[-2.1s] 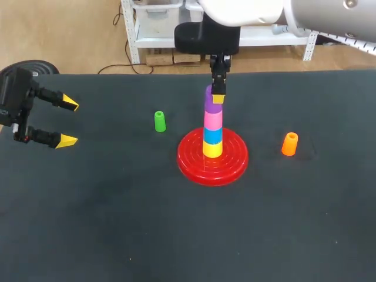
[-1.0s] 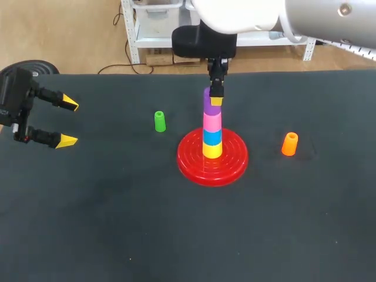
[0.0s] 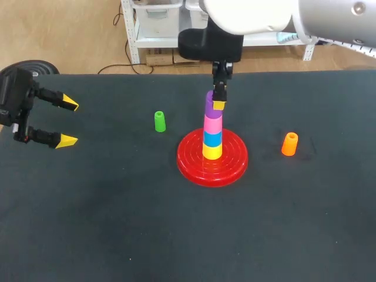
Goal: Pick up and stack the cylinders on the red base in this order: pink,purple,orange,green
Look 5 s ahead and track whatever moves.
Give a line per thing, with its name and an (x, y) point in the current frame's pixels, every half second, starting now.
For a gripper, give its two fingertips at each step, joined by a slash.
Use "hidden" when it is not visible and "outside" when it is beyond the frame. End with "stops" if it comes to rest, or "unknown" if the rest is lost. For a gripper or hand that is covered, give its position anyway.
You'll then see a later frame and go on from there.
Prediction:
robot's right gripper: (219, 108)/(219, 99) (218, 113)/(218, 100) (214, 114)/(216, 88) (240, 99)/(244, 70) (275, 114)/(281, 86) (288, 130)/(295, 104) (288, 142)/(294, 116) (298, 147)/(305, 121) (292, 149)/(298, 123) stops

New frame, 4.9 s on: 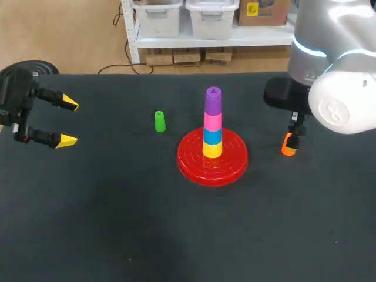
orange cylinder: (290, 144) (290, 144) (290, 144) (290, 144) (290, 144) (290, 144) (290, 142) (292, 138) (293, 133) (281, 106) (264, 80)
robot's right gripper: (291, 149)/(297, 123) (290, 147)/(298, 122) (294, 149)/(302, 123) (286, 152)/(293, 127) (285, 150)/(293, 124) (287, 151)/(295, 126) (288, 148)/(296, 128) (290, 143)/(293, 134) (293, 135)/(296, 127) (280, 107)/(283, 97) (267, 81)/(268, 69)

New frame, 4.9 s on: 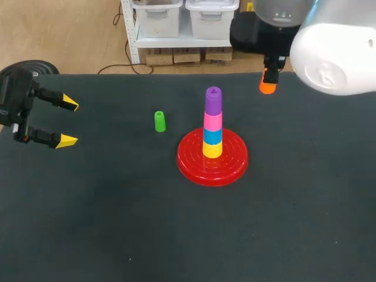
orange cylinder: (269, 81) (246, 78) (238, 77) (226, 80) (220, 79) (215, 81) (214, 82) stops
robot's right gripper: (270, 82)/(272, 71) (247, 80)/(246, 67) (240, 79)/(238, 67) (228, 80)/(225, 69) (222, 78)/(220, 67) (217, 82)/(214, 72) (216, 82)/(213, 72) (216, 86)/(212, 76) (217, 85)/(214, 76) (221, 87)/(215, 61) (229, 80)/(221, 49)

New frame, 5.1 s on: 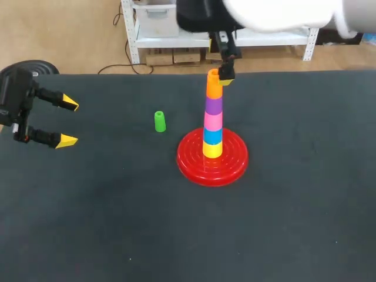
robot's right gripper: (223, 83)/(215, 52) (194, 89)/(184, 59) (179, 102)/(168, 76) (174, 111)/(165, 87) (168, 122)/(158, 101) (167, 127)/(159, 106) (169, 128)/(160, 106) (165, 132)/(157, 111) (165, 134)/(157, 112) (164, 132)/(157, 116) (162, 127)/(159, 121)

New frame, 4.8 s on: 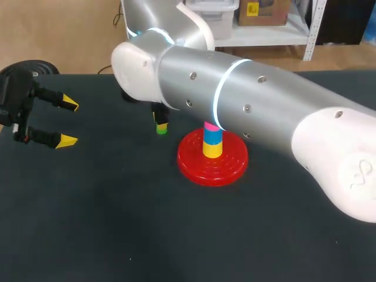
green cylinder: (161, 124) (162, 125) (169, 103) (186, 67) (203, 31) (223, 14) (231, 35) (228, 51) (220, 60) (217, 62) (217, 61)
robot's right gripper: (162, 127)/(159, 120) (163, 126)/(160, 120) (169, 104)/(166, 97) (177, 65)/(175, 58) (187, 31)/(185, 23) (224, 8)/(223, 1) (232, 36)/(229, 29) (229, 49)/(225, 42) (220, 58)/(217, 49) (218, 63)/(214, 55) (217, 62)/(212, 55)

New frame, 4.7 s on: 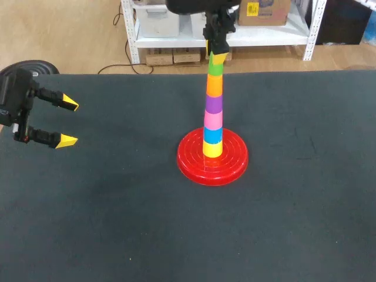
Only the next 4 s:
robot's right gripper: (217, 62)/(213, 54) (218, 60)/(214, 53) (220, 58)/(215, 52) (221, 59)/(216, 54) (221, 61)/(216, 56) (220, 63)/(213, 55) (225, 60)/(212, 42) (259, 60)/(248, 44) (288, 87)/(276, 72)

